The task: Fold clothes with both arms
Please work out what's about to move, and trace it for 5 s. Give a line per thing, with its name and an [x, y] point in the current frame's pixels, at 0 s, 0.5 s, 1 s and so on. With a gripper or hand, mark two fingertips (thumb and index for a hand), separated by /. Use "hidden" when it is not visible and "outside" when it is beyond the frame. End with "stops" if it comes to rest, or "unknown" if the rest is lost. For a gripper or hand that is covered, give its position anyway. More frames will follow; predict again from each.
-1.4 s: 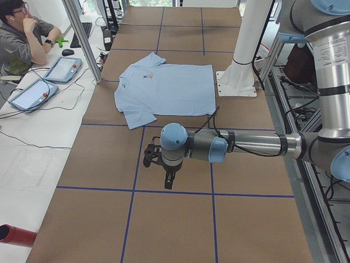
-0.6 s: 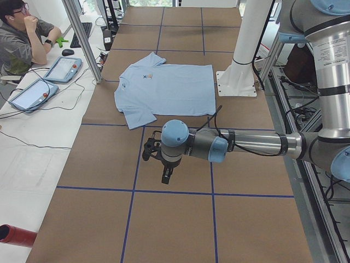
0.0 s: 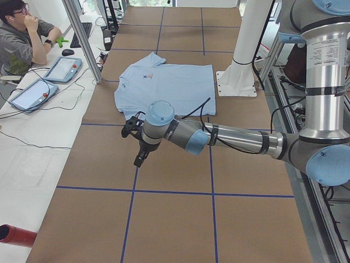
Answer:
robot's left gripper: [141, 165]/[151, 149] [127, 152]/[140, 138] stops
robot's right gripper: [169, 5]/[167, 1] [163, 8]/[161, 4] [155, 29]/[155, 26] [154, 48]/[154, 45] [155, 55]/[154, 51] [153, 55]/[153, 52] [152, 55]/[152, 53] [150, 55]/[150, 54] [145, 57]/[145, 57] [143, 66]/[144, 66] [141, 69]/[141, 69]

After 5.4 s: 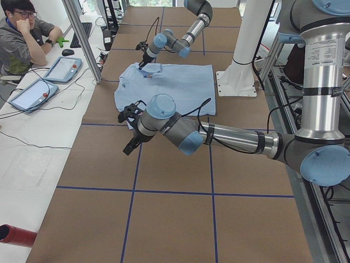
human hand on the left: [21, 21]/[28, 20] [21, 21]/[28, 20] [21, 21]/[28, 20] [21, 21]/[28, 19] [21, 21]/[27, 19] [21, 21]/[27, 19] [21, 21]/[27, 19] [20, 21]/[27, 19] [20, 21]/[26, 20] [26, 23]/[32, 23] [35, 27]/[39, 28]
robot's left gripper: [128, 152]/[141, 138] [128, 152]/[141, 138] [126, 149]/[140, 136] [121, 136]/[135, 124] [118, 123]/[124, 110] [120, 121]/[122, 114] [130, 127]/[131, 121] [132, 129]/[132, 124] [130, 129]/[131, 124] stops
robot's right gripper: [140, 69]/[140, 69] [139, 69]/[139, 69] [137, 71]/[141, 67] [135, 60]/[139, 53] [137, 29]/[138, 22] [142, 9]/[140, 4] stops

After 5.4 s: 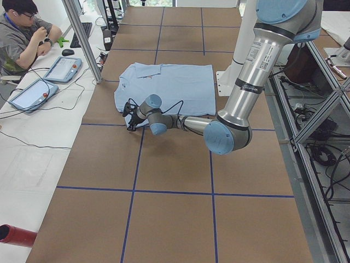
human hand on the left: [43, 30]/[46, 32] [52, 39]/[54, 41] [52, 40]/[55, 42] [52, 39]/[56, 41] [52, 39]/[55, 41] [51, 38]/[54, 41] [50, 38]/[54, 41] stops
human hand on the right: [39, 49]/[38, 55] [46, 47]/[43, 53] [46, 48]/[43, 54] [46, 49]/[43, 55] stops
robot's left gripper: [128, 130]/[130, 124] [129, 130]/[130, 125] [129, 130]/[130, 125] [129, 129]/[130, 127] [130, 127]/[130, 127] [131, 116]/[131, 116] [142, 95]/[142, 95] [141, 94]/[141, 94] [143, 92]/[144, 86] [156, 87]/[159, 76] [178, 89]/[179, 77]
robot's right gripper: [143, 7]/[142, 2] [144, 7]/[142, 2] [144, 7]/[142, 3] [144, 7]/[142, 3] [144, 7]/[142, 3] [144, 7]/[143, 3] [144, 8]/[143, 3] [144, 8]/[143, 4] [147, 12]/[145, 7] [161, 23]/[160, 20] [185, 40]/[187, 37]

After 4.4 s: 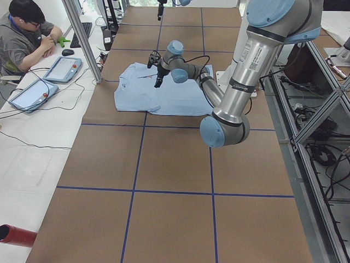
robot's left gripper: [155, 87]/[158, 76] [174, 89]/[176, 77] [202, 98]/[201, 87] [215, 107]/[212, 99] [215, 112]/[213, 106] [214, 114]/[213, 108] [214, 116]/[212, 110] [213, 116]/[212, 111] [213, 113]/[213, 112] [212, 108]/[212, 108] [212, 105]/[212, 105]
robot's right gripper: [159, 21]/[158, 18] [183, 38]/[184, 35] [200, 48]/[202, 45] [203, 49]/[205, 46] [203, 50]/[205, 47] [203, 50]/[205, 47] [203, 51]/[205, 48] [203, 52]/[205, 49] [202, 54]/[205, 51] [204, 59]/[207, 57] [207, 65]/[210, 62]

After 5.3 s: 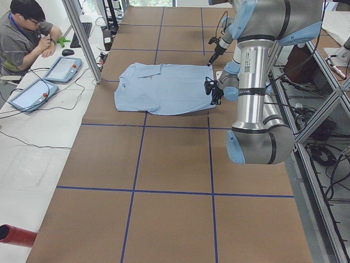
robot's left gripper: [212, 104]/[212, 104] [212, 104]/[212, 104] [212, 104]/[212, 104] [212, 99]/[212, 99] [218, 71]/[218, 71] [212, 58]/[212, 58] [181, 69]/[181, 69] [158, 87]/[158, 87] [146, 103]/[146, 103] [144, 108]/[144, 108] [143, 107]/[143, 107]
robot's right gripper: [208, 66]/[211, 64] [209, 67]/[211, 65] [210, 67]/[211, 66] [209, 64]/[209, 64] [211, 39]/[211, 39] [204, 30]/[204, 30] [185, 33]/[185, 33] [163, 46]/[163, 46] [154, 57]/[154, 57] [152, 58]/[152, 58] [150, 57]/[150, 57]

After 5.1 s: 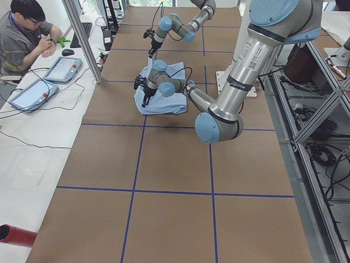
light blue t-shirt: [161, 89] [161, 89] [161, 89] [161, 89] [161, 89] [161, 89] [161, 89] [159, 91] [156, 94] [152, 98] [142, 103]
robot's left gripper: [143, 107]/[143, 107] [145, 104]/[147, 98] [163, 106]/[166, 96] [180, 111]/[180, 101] [185, 110]/[185, 104] [185, 110]/[185, 105] [185, 111]/[185, 106] [184, 108]/[184, 108] [173, 114]/[173, 114] [140, 125]/[140, 125] [105, 126]/[105, 126]
robot's right gripper: [150, 58]/[150, 58] [149, 59]/[152, 55] [150, 58]/[153, 51] stops

